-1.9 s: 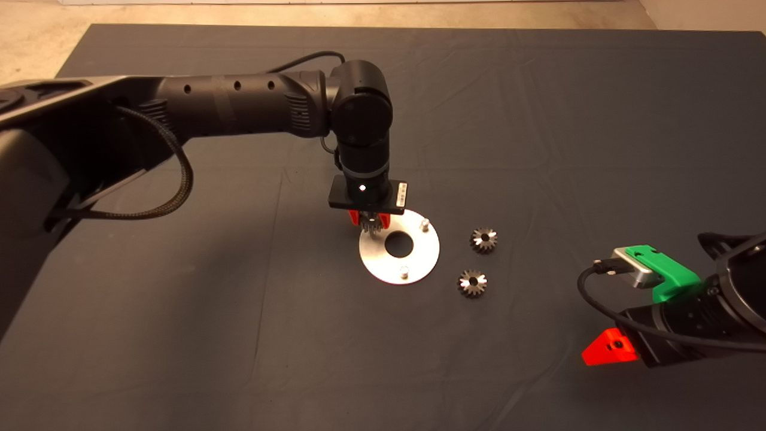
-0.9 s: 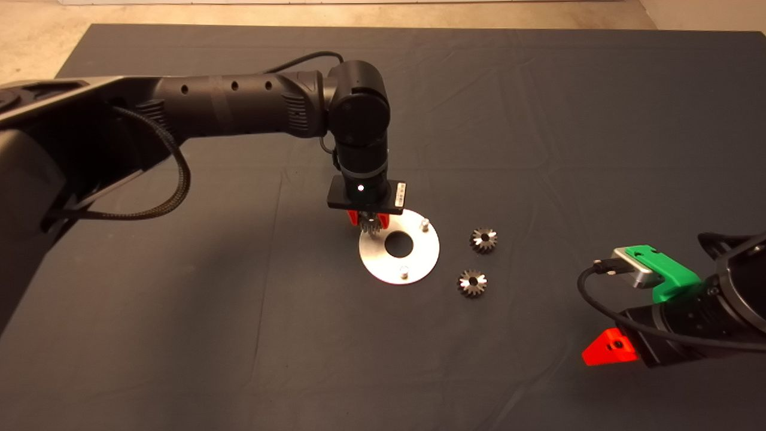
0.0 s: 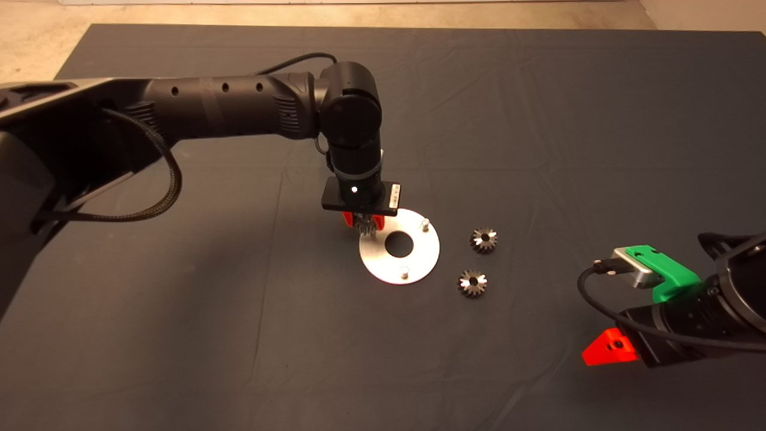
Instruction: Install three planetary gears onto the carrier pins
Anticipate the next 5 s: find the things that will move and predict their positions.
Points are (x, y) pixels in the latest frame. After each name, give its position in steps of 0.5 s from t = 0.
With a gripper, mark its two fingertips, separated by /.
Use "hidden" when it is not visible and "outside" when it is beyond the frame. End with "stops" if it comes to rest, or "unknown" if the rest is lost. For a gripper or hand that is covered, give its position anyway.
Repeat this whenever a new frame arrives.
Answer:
small steel gear: (365, 225) (366, 226) (366, 227) (366, 227) (366, 227) (366, 227) (367, 227) (371, 228) (377, 231) stops
robot's left gripper: (357, 226)/(373, 227) (358, 227)/(374, 228) (360, 227)/(376, 229) (360, 227)/(376, 228) (361, 226)/(377, 228) (361, 226)/(377, 228) (361, 226)/(378, 228) (362, 226)/(378, 228) (377, 229)/(393, 231) (377, 235)/(393, 236) (366, 233)/(385, 234)

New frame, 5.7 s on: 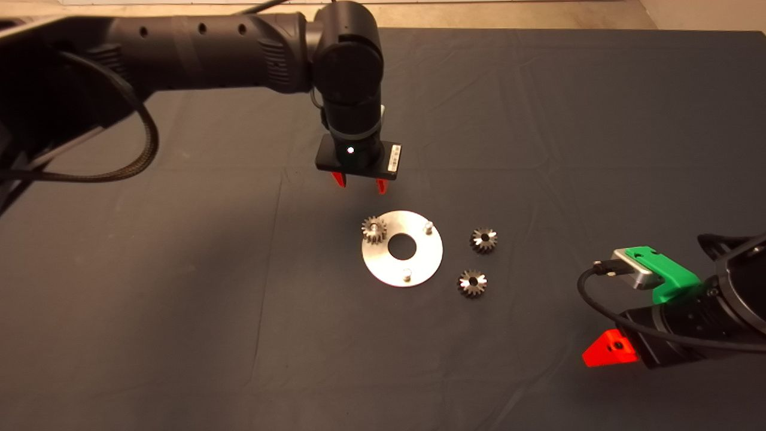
robot's left gripper: (350, 191)/(379, 194) (284, 253)/(325, 257) (230, 307)/(284, 309) (204, 314)/(269, 316) (185, 344)/(255, 350) (186, 344)/(255, 350) (185, 347)/(254, 354) (184, 349)/(254, 356) (184, 349)/(253, 356) (178, 352)/(248, 359) (163, 364)/(235, 371)
robot's right gripper: (593, 361)/(660, 351) (588, 354)/(655, 344) (537, 307)/(591, 289) (521, 279)/(572, 261) (513, 247)/(562, 228) (497, 233)/(542, 210) (493, 232)/(537, 213) (488, 239)/(533, 222) (485, 241)/(530, 225) (472, 255)/(516, 237) (464, 264)/(507, 245)

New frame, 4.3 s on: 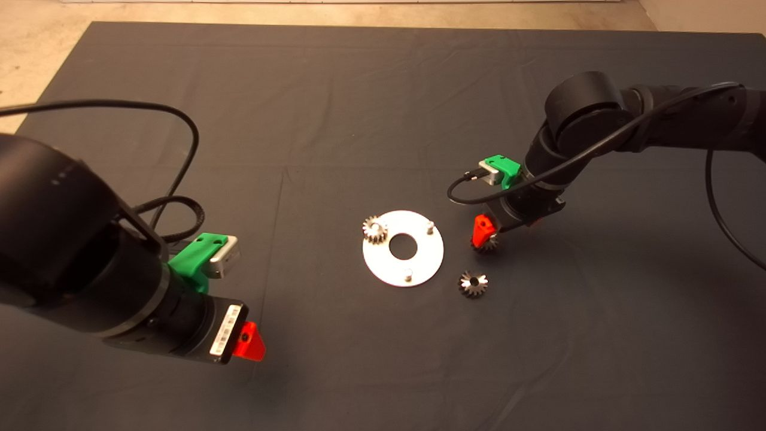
robot's left gripper: (183, 349)/(253, 356) (166, 360)/(238, 366) (161, 367)/(234, 374) (161, 369)/(233, 377) (161, 369)/(233, 377) (153, 370)/(226, 376) (150, 369)/(223, 376) (149, 369)/(221, 376) (140, 370)/(213, 376) stops
robot's right gripper: (480, 243)/(526, 226) (464, 262)/(508, 243) (462, 260)/(506, 241) (462, 255)/(505, 236) (462, 245)/(505, 226) (464, 241)/(504, 223) (470, 238)/(507, 222) (473, 237)/(507, 224) (475, 239)/(507, 229) (476, 248)/(507, 240) (475, 250)/(504, 242)

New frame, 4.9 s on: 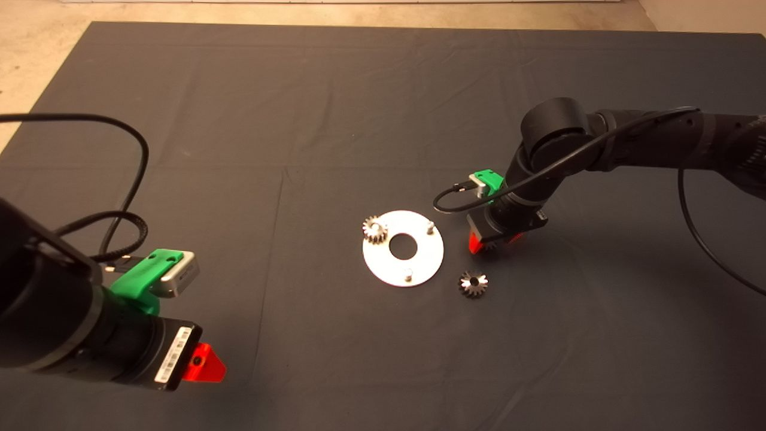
small steel gear: (483, 239) (483, 239) (483, 239) (483, 239) (483, 239) (483, 239) (483, 239) (483, 239) (474, 242) (461, 227) (452, 212)
robot's right gripper: (476, 250)/(504, 242) (473, 250)/(502, 243) (470, 249)/(497, 240) (469, 247)/(495, 235) (469, 247)/(494, 235) (471, 244)/(492, 233) (473, 243)/(491, 234) (474, 242)/(491, 234) (471, 244)/(487, 236) (452, 225)/(468, 217) (443, 209)/(460, 202)

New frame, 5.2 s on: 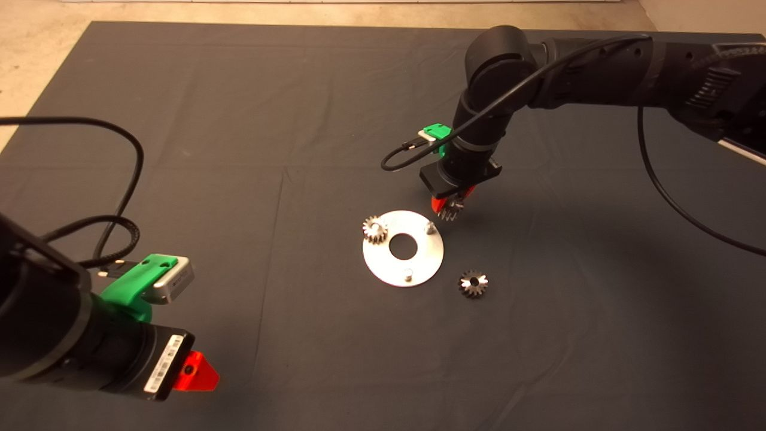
small steel gear: (449, 208) (441, 212) (436, 219) (436, 224) stops
robot's left gripper: (132, 376)/(206, 385) (131, 377)/(205, 386) (129, 381)/(203, 389) (122, 388)/(197, 394) (119, 390)/(195, 397) stops
robot's right gripper: (438, 208)/(456, 201) (427, 213)/(445, 206) (425, 219)/(442, 211) (424, 225)/(441, 217) (424, 223)/(441, 215) (424, 217)/(440, 209) (422, 221)/(439, 212) (422, 220)/(438, 211) (417, 224)/(432, 214) (416, 225)/(432, 215) (424, 221)/(439, 211)

